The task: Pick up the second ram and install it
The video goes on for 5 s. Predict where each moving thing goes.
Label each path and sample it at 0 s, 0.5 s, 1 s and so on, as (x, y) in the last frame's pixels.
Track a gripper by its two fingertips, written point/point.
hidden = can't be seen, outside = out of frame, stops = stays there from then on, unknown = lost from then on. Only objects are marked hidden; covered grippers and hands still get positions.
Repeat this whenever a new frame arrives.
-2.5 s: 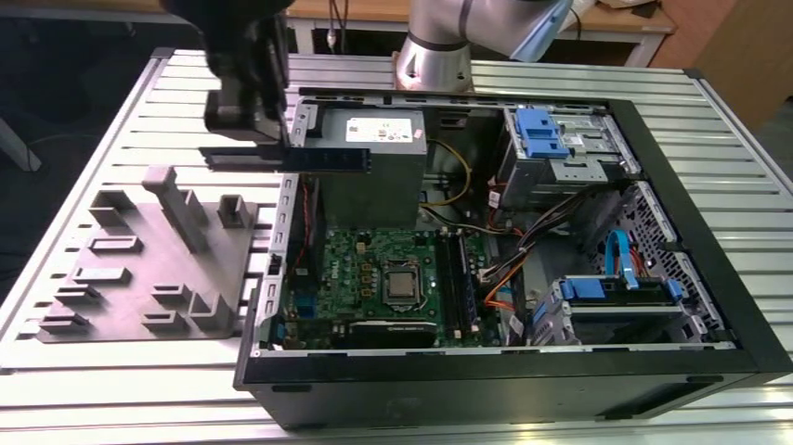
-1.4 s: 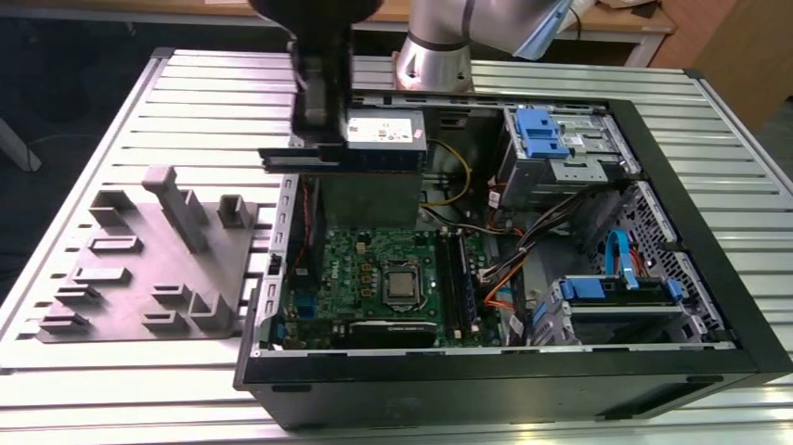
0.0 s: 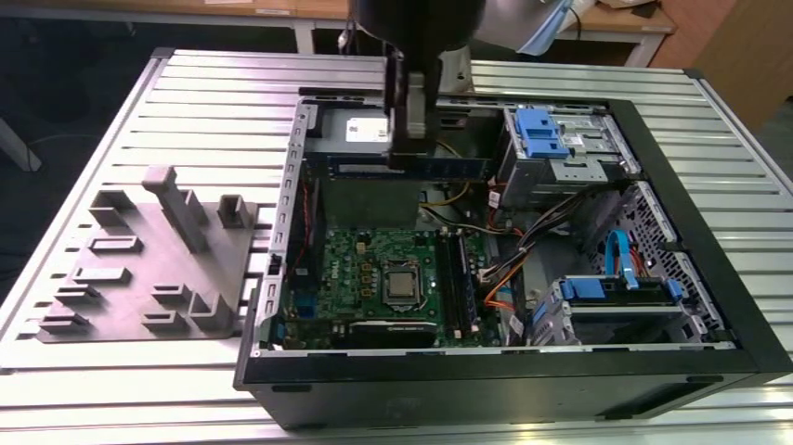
RAM stick: (409, 167) (415, 174) (421, 181) (426, 189) (431, 195) (433, 200) (435, 206) (435, 213) (435, 219) (434, 224) (432, 229)
gripper: (401, 180)/(401, 180) (414, 186)/(414, 186) (419, 193)/(419, 193) (422, 199)/(422, 199) (425, 205)/(425, 205) (428, 210)/(428, 210) (430, 215)/(430, 215) (431, 221)/(431, 221) (431, 226)/(431, 226) (432, 232)/(432, 232) (431, 236)/(431, 236)

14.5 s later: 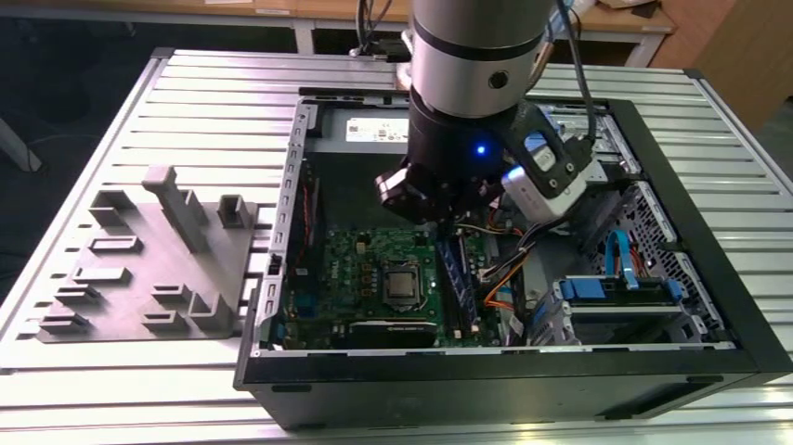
RAM stick: (446, 244) (446, 244) (446, 244) (446, 245) (445, 245) (445, 246) (446, 248) (448, 251) (450, 255) (453, 258) (457, 262)
gripper: (444, 244)/(444, 244) (445, 245)/(445, 245) (445, 246)/(445, 246) (446, 247)/(446, 247) (446, 248)/(446, 248) (446, 248)/(446, 248) (445, 246)/(445, 246) (444, 247)/(444, 247) (446, 252)/(446, 252) (457, 256)/(457, 256) (461, 258)/(461, 258)

